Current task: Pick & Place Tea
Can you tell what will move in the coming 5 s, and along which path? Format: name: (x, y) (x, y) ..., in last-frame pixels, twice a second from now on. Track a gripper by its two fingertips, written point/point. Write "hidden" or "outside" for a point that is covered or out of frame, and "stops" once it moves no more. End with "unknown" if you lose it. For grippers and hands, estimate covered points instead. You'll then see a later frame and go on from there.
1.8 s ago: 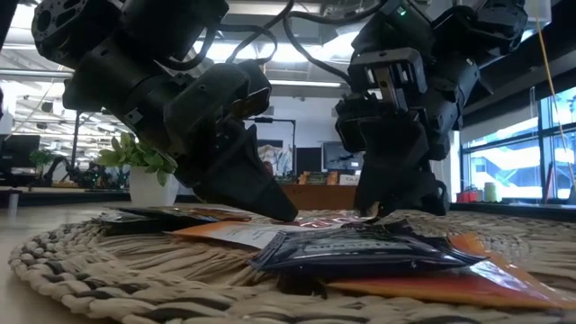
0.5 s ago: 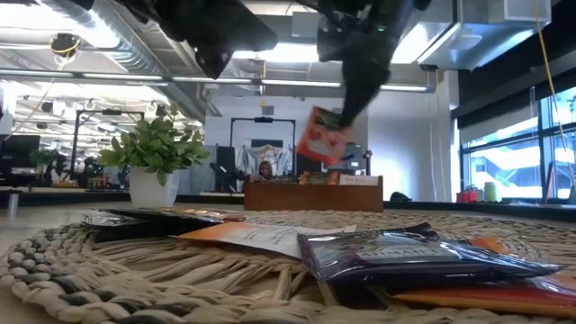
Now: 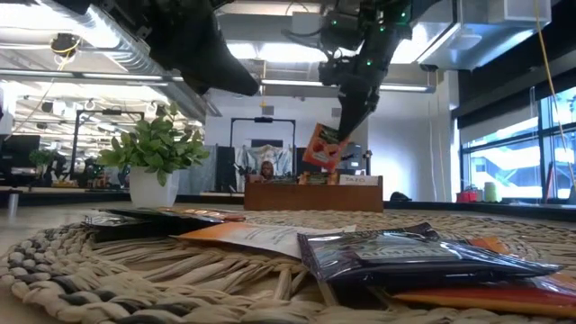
orange Ahmad tea packet: (326, 148) (319, 161) (320, 180) (320, 186) stops
white and orange Tazo tea packet: (211, 213) (211, 213) (211, 213) (211, 213) (211, 213) (211, 213) (212, 212) (216, 205) (217, 206) (219, 206) (230, 197)
round woven placemat: (313, 256) (313, 256) (313, 256) (313, 256) (313, 256) (313, 256) (315, 256) (322, 256) stops
dark purple tea packet: (419, 257) (419, 257) (419, 257) (419, 257) (419, 257) (419, 257) (421, 258) (430, 258) stops
white and orange Tazo tea packet: (268, 238) (268, 238) (268, 238) (268, 238) (268, 238) (268, 238) (270, 238) (276, 238) stops
dark green tea packet: (157, 217) (157, 217) (157, 217) (157, 217) (157, 217) (157, 217) (159, 217) (167, 217) stops
robot's left gripper: (257, 90)/(256, 90) (258, 94)/(258, 94) (256, 97)/(256, 96) (256, 97)/(256, 96) (253, 96)/(253, 95) (204, 131)/(203, 130) (183, 186)/(183, 185) (180, 223)/(180, 223) (180, 224)/(180, 224) (184, 222)/(184, 222) (185, 222)/(185, 222)
robot's right gripper: (341, 139)/(341, 139) (332, 151)/(332, 151) (332, 169)/(332, 169) (330, 170)/(331, 169) (324, 124)/(325, 125) (305, 97)/(302, 109) (277, 115)/(276, 126) (269, 139)/(270, 150) (245, 155)/(251, 186) (247, 181)/(254, 209) (247, 187)/(251, 202)

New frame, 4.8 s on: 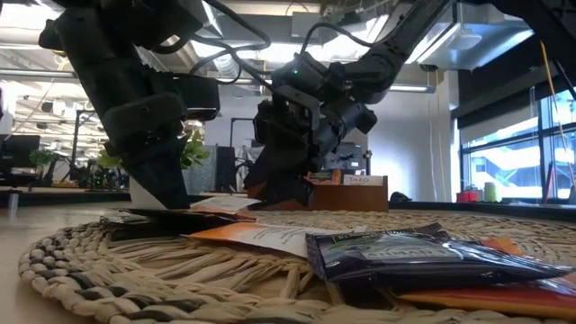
white and orange Tazo tea packet: (219, 206) (246, 184) (274, 161) (302, 147) (333, 164) (363, 181) (370, 184) (369, 184) (369, 188) stops
dark purple tea packet: (428, 258) (439, 259) (449, 260) (457, 261) stops
orange Ahmad tea packet: (511, 284) (520, 285) (529, 286) (536, 286) stops
black tea packet: (398, 236) (402, 236) (407, 236) stops
robot's left gripper: (185, 222)/(185, 222) (185, 221)/(186, 222) (177, 207)/(177, 207) (217, 148)/(217, 147) (222, 148)/(222, 148) (222, 148)/(222, 148) (222, 148)/(222, 147) (222, 148)/(222, 147) (222, 148)/(222, 147) (186, 147)/(186, 146) (144, 177)/(144, 176)
robot's right gripper: (247, 184)/(251, 205) (247, 189)/(249, 197) (251, 176)/(251, 177) (334, 117)/(334, 117) (378, 151)/(378, 151) (383, 172)/(383, 172) (382, 174)/(383, 174) (385, 175)/(385, 175) (383, 174)/(385, 174) (359, 147)/(365, 148) (332, 96)/(316, 103)

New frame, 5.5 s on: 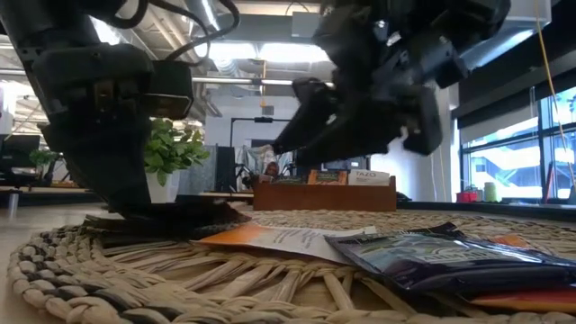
orange Ahmad tea packet: (205, 212) (205, 212) (207, 212) (208, 204) (219, 178) (236, 142) (282, 83) (336, 20) (342, 2) hidden hidden
round woven placemat: (324, 257) (324, 257) (325, 257) (308, 257) (299, 257) (302, 257) stops
dark purple tea packet: (457, 261) (457, 261) (454, 261) (425, 261) (407, 260) stops
orange Ahmad tea packet: (536, 286) (536, 286) (533, 286) (510, 287) (495, 286) (492, 284) stops
white and orange Tazo tea packet: (290, 242) (290, 242) (290, 242) (267, 242) (253, 241) (257, 240) stops
dark green tea packet: (162, 221) (162, 221) (164, 221) (147, 220) (138, 220) (143, 223) stops
black tea packet: (410, 237) (410, 237) (409, 237) (388, 237) (375, 236) stops
robot's left gripper: (149, 229)/(149, 229) (151, 230)/(151, 230) (152, 230)/(152, 230) (157, 228)/(157, 228) (157, 228)/(158, 227) (191, 148)/(192, 147) (249, 36)/(249, 34) (292, 15)/(293, 13) (303, 22)/(308, 10) outside outside
robot's right gripper: (297, 162)/(276, 151) (264, 213)/(238, 182) (256, 208)/(230, 173) (228, 219)/(204, 181) (218, 203)/(211, 191) (228, 166)/(226, 162) (307, 94)/(306, 93) (354, 7)/(353, 8) outside outside outside

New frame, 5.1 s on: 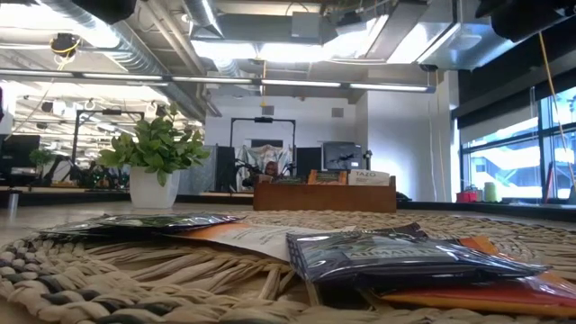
orange Ahmad tea packet: hidden hidden hidden hidden hidden (338, 7) (326, 51) (306, 123) (306, 123) (307, 121) (311, 116)
robot's left gripper: outside outside outside outside outside outside (319, 57)/(319, 57) (303, 109)/(303, 109) (302, 109)/(303, 108) (304, 106)/(304, 106) (307, 101)/(307, 101)
robot's right gripper: outside outside outside outside outside outside (369, 70)/(358, 84) (346, 83)/(336, 97) (323, 93)/(315, 107) (324, 95)/(320, 102) (320, 98)/(320, 99)

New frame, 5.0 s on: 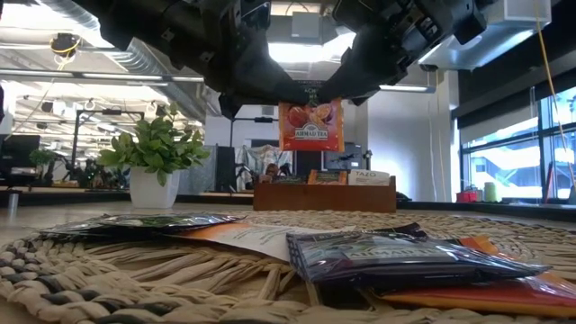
orange Ahmad tea packet: (311, 116) (321, 117) (329, 121) (326, 143) (327, 170) (327, 186) stops
robot's left gripper: (307, 101)/(307, 101) (307, 102)/(308, 98) (288, 89)/(291, 80) (283, 90)/(286, 80) (283, 90)/(285, 81) (283, 90)/(285, 81) (283, 90)/(285, 81) (283, 90)/(285, 81) (275, 92)/(275, 78) (217, 64)/(202, 44) (184, 78)/(184, 78)
robot's right gripper: (320, 98)/(320, 99) (323, 105)/(323, 105) (334, 101)/(334, 101) (332, 131)/(332, 131) (332, 160)/(332, 160) (331, 182)/(331, 182) (330, 182)/(332, 180) (328, 148)/(331, 148) (334, 102)/(330, 108) (347, 88)/(338, 97) (336, 97)/(330, 104)

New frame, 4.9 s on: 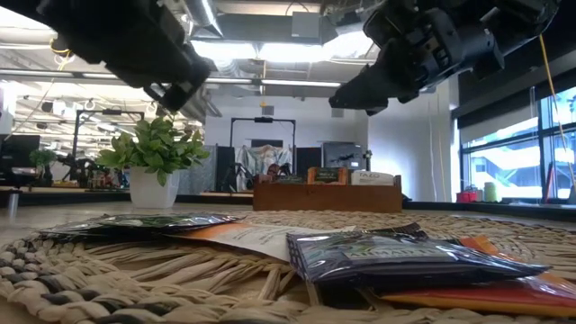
dark purple tea packet: (407, 257) (407, 257) (407, 257) (402, 257) (391, 253) (357, 243) (281, 241) (245, 237) stops
orange Ahmad tea packet: (491, 283) (491, 283) (491, 283) (485, 280) (471, 276) (431, 267) (352, 259) (315, 250) (316, 251) (314, 251) (311, 249)
white and orange Tazo tea packet: (259, 239) (259, 239) (259, 239) (258, 238) (254, 235) (251, 230) (253, 226) (252, 223) stops
dark green tea packet: (146, 224) (146, 224) (146, 224) (145, 224) (143, 224) (143, 224) (168, 218) (180, 215) stops
black tea packet: (378, 236) (378, 236) (378, 236) (376, 235) (370, 233) (355, 228) (329, 225) (306, 223) stops
robot's left gripper: (188, 67)/(188, 67) (221, 112)/(220, 112) (216, 121)/(198, 101) (195, 121)/(152, 88) (198, 163)/(168, 150) (188, 227)/(165, 230) (211, 214)/(212, 214) (222, 211)/(225, 211) (233, 195)/(232, 195) (233, 189)/(221, 197) (219, 191)/(200, 195)
robot's right gripper: (337, 96)/(331, 103) (337, 99)/(331, 105) (337, 99)/(331, 106) (366, 183)/(354, 185) (366, 226)/(355, 223) (364, 225)/(354, 221) (364, 225)/(354, 222) (366, 227)/(356, 224) (365, 226)/(355, 223) (363, 224)/(354, 222) (358, 221)/(351, 219)

